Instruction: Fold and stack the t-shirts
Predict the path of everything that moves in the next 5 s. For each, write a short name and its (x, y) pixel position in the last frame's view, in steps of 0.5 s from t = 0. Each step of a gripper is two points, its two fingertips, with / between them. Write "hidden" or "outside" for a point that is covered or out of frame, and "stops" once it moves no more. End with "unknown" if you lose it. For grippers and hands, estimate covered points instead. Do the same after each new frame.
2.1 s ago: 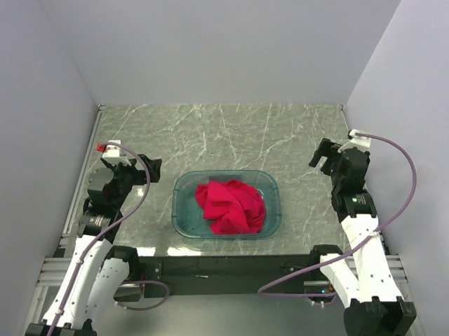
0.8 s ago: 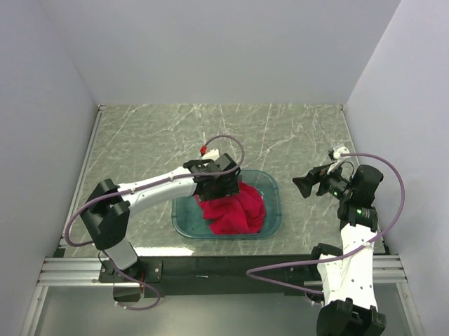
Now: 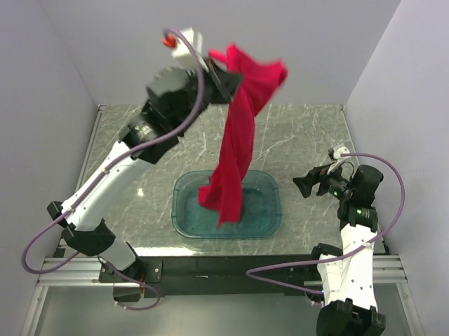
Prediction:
red t-shirt: (239, 130) (240, 102) (236, 83) (226, 95) (234, 121) (232, 152) (232, 158) stops
teal plastic bin: (227, 204) (227, 204) (227, 204) (227, 204) (227, 204) (227, 204) (227, 204) (227, 204) (229, 204) (230, 184) (187, 134)
robot's left gripper: (243, 76)/(243, 76) (244, 27)/(245, 27) outside (229, 8)/(230, 8) (239, 74)/(239, 74) (207, 108)/(232, 111) (206, 168)/(222, 182) (197, 164)/(206, 183) (205, 177)/(206, 179) (198, 163)/(199, 165) (132, 133)/(135, 133)

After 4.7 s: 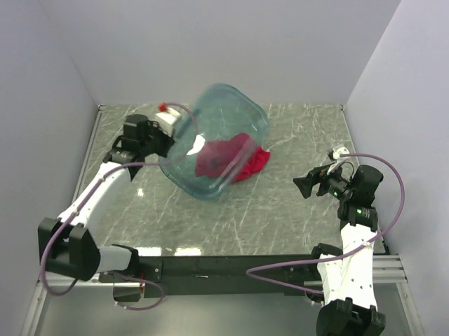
red t-shirt: (232, 158) (232, 158) (232, 158) (232, 158) (232, 158) (232, 158) (232, 158) (232, 158) (232, 158) (233, 159) (248, 166)
teal plastic bin: (214, 141) (163, 127) (136, 124) (130, 130) (129, 130) (125, 128) (117, 127) (109, 127) stops
robot's left gripper: (172, 140)/(174, 141) (118, 130)/(121, 129) (101, 146)/(108, 145) (101, 120)/(124, 114) (147, 137)/(168, 131) (156, 138)/(158, 138) (143, 139)/(146, 139) (131, 126)/(153, 126) (136, 162)/(160, 162) (142, 162)/(165, 164) (168, 161)/(186, 171)
robot's right gripper: (294, 178)/(313, 169) (294, 178)/(313, 168) (293, 178)/(312, 168) (293, 179)/(311, 169) (293, 179)/(311, 169) (293, 179)/(311, 169) (293, 179)/(311, 169) (289, 184)/(306, 171) (244, 168)/(253, 152) (237, 159)/(240, 155) (280, 116)/(280, 116)

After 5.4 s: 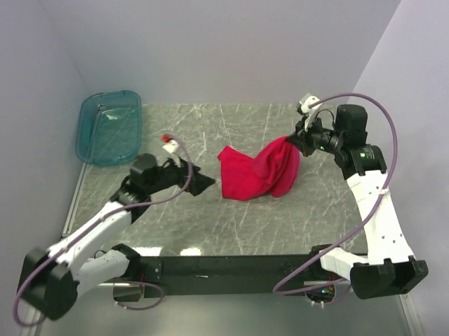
red t-shirt: (260, 171) (258, 176) (258, 176) (258, 176) (265, 170) (307, 144) (301, 153) (269, 179) (260, 183) (260, 184) (264, 182)
robot's left gripper: (200, 169)/(214, 179) (236, 160)/(248, 161) (257, 170)/(263, 164) (263, 169)/(263, 168) (255, 155)/(261, 157) (212, 150)/(224, 160) (235, 201)/(243, 219) (208, 186)/(223, 200) (199, 188)/(220, 195) (191, 189)/(210, 191) (187, 198)/(205, 198)
robot's right gripper: (286, 138)/(286, 138) (286, 151)/(286, 151) (285, 156)/(285, 156) (287, 153)/(287, 153) (293, 142)/(293, 142) (334, 67)/(334, 67) (340, 72)/(340, 72) (301, 117)/(301, 117) (301, 165)/(321, 159) (265, 194)/(276, 184) (272, 188)/(273, 187)

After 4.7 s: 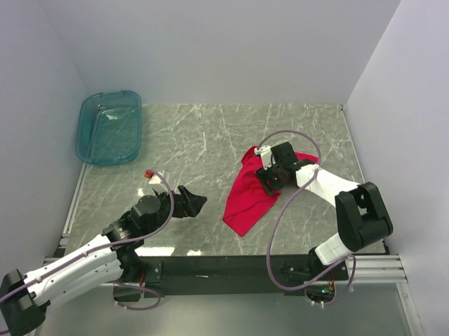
red t-shirt: (260, 184) (266, 181) (276, 184) (286, 190) (286, 190) (286, 190) (280, 188) (275, 186) (273, 181) (244, 141) (242, 175)
robot's left gripper: (188, 196)/(205, 197) (187, 198)/(205, 199) (202, 180)/(222, 183) (249, 160)/(262, 170) (270, 147)/(278, 165) (284, 157)/(284, 157) (263, 146)/(263, 146) (258, 148)/(258, 148) (238, 139)/(238, 139) (156, 108)/(156, 108) (87, 118)/(87, 118)
robot's right gripper: (265, 191)/(277, 182) (277, 184)/(277, 184) (337, 198)/(359, 193) (315, 192)/(333, 184) (311, 191)/(327, 184) (315, 190)/(332, 185) (318, 193)/(334, 189) (300, 179)/(310, 173) (314, 154)/(314, 154) (356, 89)/(356, 89) (400, 89)/(400, 89)

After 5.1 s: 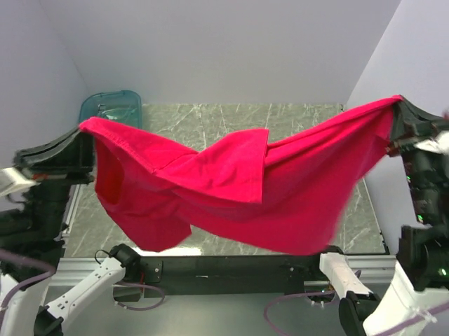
red t-shirt: (242, 183) (239, 207) stops
robot's left gripper: (94, 117)/(94, 117) (170, 161)/(170, 161) (153, 128)/(172, 118) (183, 176)/(197, 174) (223, 172)/(231, 185) (226, 165)/(228, 172) (227, 167)/(230, 174) (230, 165)/(234, 173) (236, 168)/(239, 176) (237, 176)/(239, 182) (238, 176)/(238, 176)
robot's right gripper: (394, 90)/(394, 90) (313, 147)/(316, 146) (299, 143)/(317, 135) (302, 190)/(314, 182) (294, 189)/(305, 183) (296, 188)/(306, 184) stops

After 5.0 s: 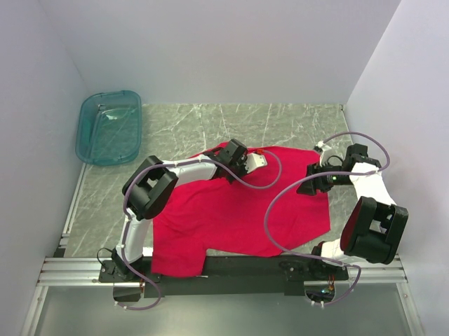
red t-shirt: (240, 206) (238, 202) (236, 199) (236, 199) (236, 197) (246, 189) (253, 184) (253, 185) (253, 186) (256, 188) (257, 188)
robot's left gripper: (238, 176)/(238, 176) (211, 122)/(215, 125) (170, 97)/(196, 102) (146, 177)/(167, 167) (144, 186)/(162, 173) (145, 182)/(163, 168) (165, 148)/(181, 140) (169, 149)/(184, 141) (170, 149)/(185, 143) (171, 150)/(186, 143) (175, 137)/(188, 132)
robot's right gripper: (297, 191)/(306, 187) (298, 190)/(307, 187) (302, 192)/(311, 188) (319, 196)/(333, 195) (318, 190)/(321, 190) (327, 148)/(339, 148) (319, 169)/(336, 165) (323, 189)/(333, 188) (335, 195)/(338, 195) (345, 220)/(366, 223) (325, 195)/(340, 190)

